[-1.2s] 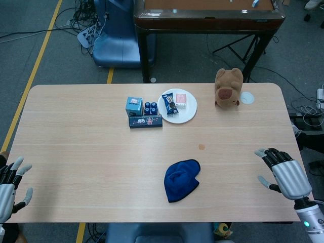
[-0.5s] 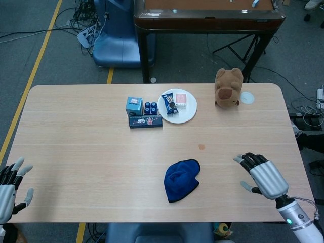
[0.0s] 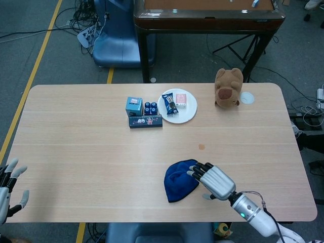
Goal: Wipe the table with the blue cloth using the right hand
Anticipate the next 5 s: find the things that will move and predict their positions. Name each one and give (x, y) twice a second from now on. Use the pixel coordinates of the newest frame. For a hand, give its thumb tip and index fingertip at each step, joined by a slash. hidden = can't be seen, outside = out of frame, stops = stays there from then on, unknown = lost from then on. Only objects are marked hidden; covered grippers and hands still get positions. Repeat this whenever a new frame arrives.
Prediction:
blue cloth: (181, 180) (181, 180) (182, 176) (190, 165) (202, 151) (207, 146) (209, 144) (198, 157) (205, 151) (203, 147) (187, 163)
left robot hand: (27, 190)/(27, 167) (25, 192)/(24, 169) (24, 192)/(23, 169) (24, 192)/(23, 169) (25, 192)/(25, 169) (24, 192)/(24, 169) (23, 192)/(23, 169) stops
right robot hand: (202, 195)/(187, 172) (183, 193)/(166, 173) (182, 183)/(172, 168) (190, 167)/(186, 155) (203, 153)/(200, 141) (205, 146)/(201, 135) (203, 145)/(200, 134) (191, 158)/(187, 148) (202, 151)/(199, 140) (198, 147)/(195, 136) (180, 165)/(176, 154)

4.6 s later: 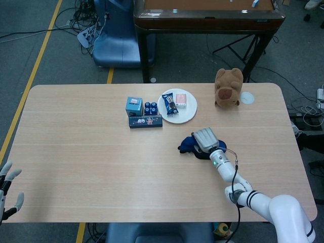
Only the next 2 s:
blue cloth: (202, 147) (183, 167) (177, 182) (181, 189) (181, 189)
right robot hand: (195, 147)/(192, 136) (177, 170)/(172, 159) (178, 184)/(172, 173) (182, 196)/(163, 174) (201, 179)/(186, 152)

